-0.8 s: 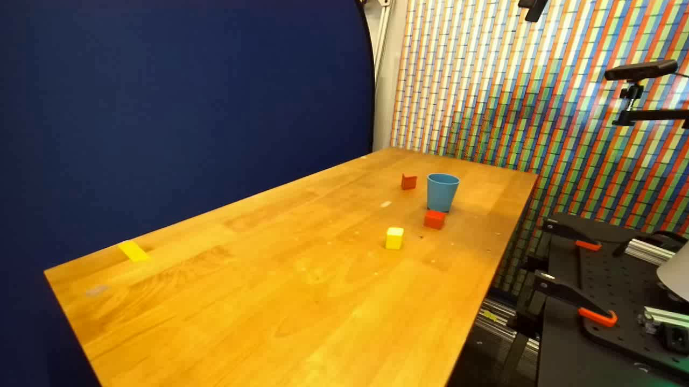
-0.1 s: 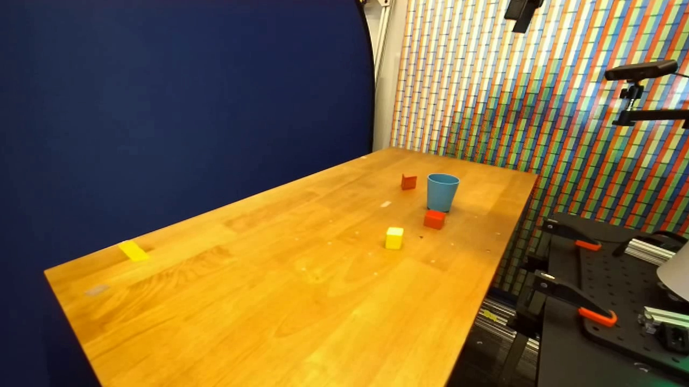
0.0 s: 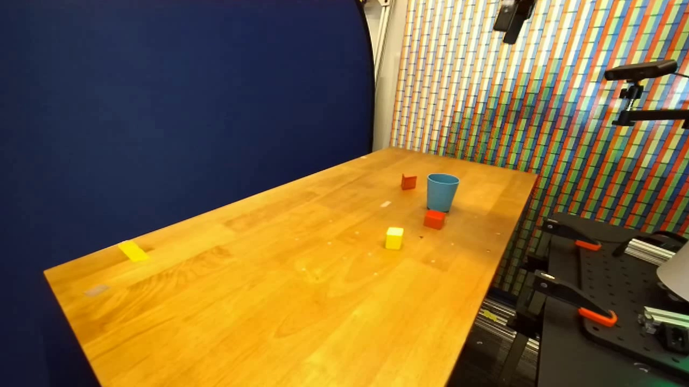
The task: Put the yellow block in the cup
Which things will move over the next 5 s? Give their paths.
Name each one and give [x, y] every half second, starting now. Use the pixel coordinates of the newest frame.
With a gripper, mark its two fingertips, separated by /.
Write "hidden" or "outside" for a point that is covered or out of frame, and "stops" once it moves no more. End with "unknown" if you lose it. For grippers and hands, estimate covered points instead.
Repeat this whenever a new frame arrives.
yellow block: [394, 238] [394, 238] [394, 238] [394, 238] [394, 238] [388, 237] [413, 188] [436, 147] [444, 153] hidden hidden
gripper: [509, 42]/[502, 32] [453, 116]/[442, 115] [409, 175]/[395, 186] [400, 212]/[385, 231] [399, 233]/[389, 250] [393, 239]/[388, 246] [411, 180]/[403, 183] [442, 149]/[433, 150] [450, 159]/[440, 160] [455, 164]/[438, 165] [460, 151]/[432, 152]

